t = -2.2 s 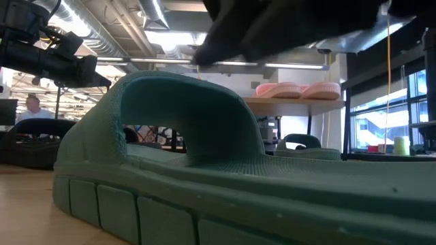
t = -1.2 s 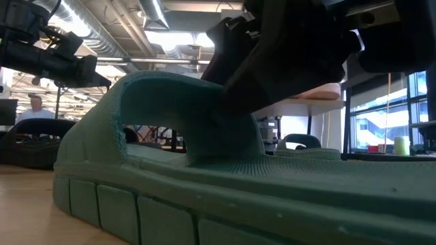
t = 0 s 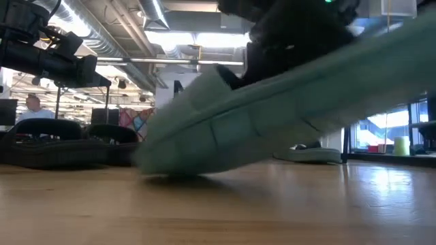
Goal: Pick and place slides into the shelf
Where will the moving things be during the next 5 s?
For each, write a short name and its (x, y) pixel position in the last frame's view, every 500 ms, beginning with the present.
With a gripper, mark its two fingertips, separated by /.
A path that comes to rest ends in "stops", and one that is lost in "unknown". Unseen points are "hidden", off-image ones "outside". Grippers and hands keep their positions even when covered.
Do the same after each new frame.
green slide sandal: (286, 102) (302, 88) (303, 124) (301, 143) (299, 148) (297, 150) stops
robot's right gripper: (221, 121)/(221, 121) (280, 88)/(280, 88) (302, 126)/(302, 126) (298, 141)/(298, 141) (294, 145)/(300, 141) (292, 151)/(305, 143) (283, 139)/(299, 130) (296, 140)/(305, 132) (325, 121)/(308, 123) (320, 144)/(303, 139) (336, 171)/(319, 162)

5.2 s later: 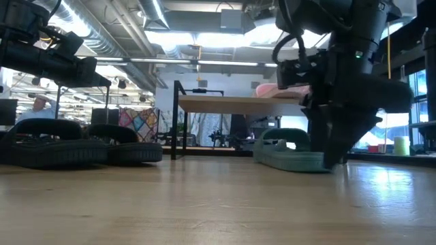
green slide sandal: (294, 151) (292, 151) (291, 151) (288, 151) (283, 150) (277, 150) (273, 149) stops
robot's right gripper: (325, 169)/(313, 160) (312, 170)/(304, 162) (304, 167)/(303, 165) (302, 166)/(302, 165) (299, 164)/(299, 163) (294, 159)/(294, 159) (290, 157)/(290, 156) (289, 158)/(290, 155) (288, 161)/(291, 154) (279, 152)/(281, 145) (244, 115)/(247, 113)

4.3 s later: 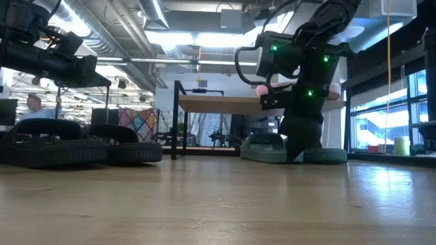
robot's left gripper: (111, 85)/(111, 85) (111, 85)/(111, 85) (111, 85)/(111, 85) (111, 85)/(111, 85) (111, 85)/(111, 85) (114, 77)/(114, 77) (120, 30)/(120, 30) (162, 24)/(162, 24) (185, 21)/(188, 19) (155, 96)/(160, 97) (127, 116)/(130, 123)
robot's right gripper: (289, 160)/(291, 153) (268, 137)/(270, 132) (195, 70)/(199, 76) (171, 54)/(175, 59) (147, 77)/(152, 79) (197, 57)/(199, 63) (284, 34)/(279, 43) (303, 57)/(299, 63) (308, 71)/(302, 73) (310, 79)/(304, 81) (306, 76)/(301, 77)

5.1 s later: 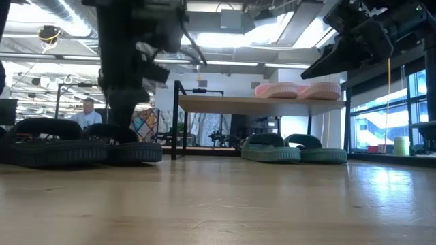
black slide sandal: (120, 146) (117, 146) (114, 145) (105, 142) (132, 115) (179, 104) (217, 115) (230, 138) (236, 138) stops
robot's left gripper: (124, 123)/(126, 131) (105, 129)/(107, 139) (97, 127)/(99, 136) (88, 131)/(88, 135) (117, 118)/(117, 119) (186, 83)/(186, 83) (214, 128)/(214, 128) (229, 134)/(229, 134) stops

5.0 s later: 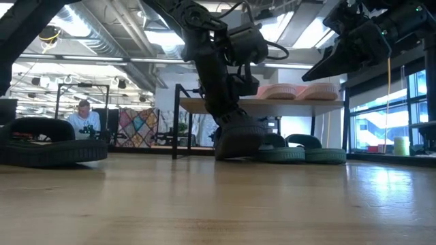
black slide sandal: (239, 138) (237, 145) (236, 150) (236, 150) (236, 150) (236, 150) (235, 150) (236, 150) (232, 148) stops
robot's left gripper: (231, 132)/(232, 133) (230, 131)/(236, 138) (233, 118)/(238, 124) (247, 99)/(248, 88) (261, 125)/(262, 123) (248, 143)/(250, 145) (242, 160)/(245, 166) (245, 159)/(249, 165) (245, 159)/(245, 159) (243, 154)/(243, 154) (245, 151)/(246, 153)
robot's right gripper: (307, 79)/(302, 80) (307, 79)/(302, 80) (309, 82)/(305, 84) (311, 85)/(307, 86) (314, 92)/(309, 92) (314, 103)/(310, 104) (310, 97)/(307, 98) stops

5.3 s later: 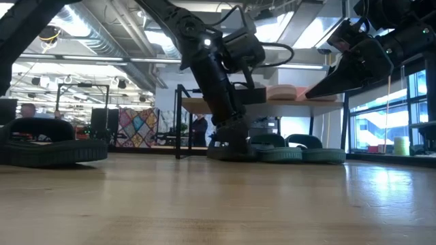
black slide sandal: (48, 144) (48, 144) (48, 144) (48, 144) (46, 144) (36, 144) (32, 145) (29, 145) (29, 144) (63, 138) (143, 123)
robot's left gripper: (246, 150)/(247, 153) (245, 149)/(247, 155) (243, 128)/(247, 132) (163, 108)/(165, 110) (70, 120)/(78, 130) (48, 121)/(56, 132) (32, 114)/(38, 126) (16, 120)/(21, 134) (21, 127)/(25, 138) (66, 132)/(67, 132) (195, 106)/(195, 106)
robot's right gripper: (308, 94)/(305, 96) (308, 94)/(305, 96) (308, 94)/(305, 96) (306, 90)/(303, 91) (304, 85)/(300, 86) (302, 81)/(298, 82) stops

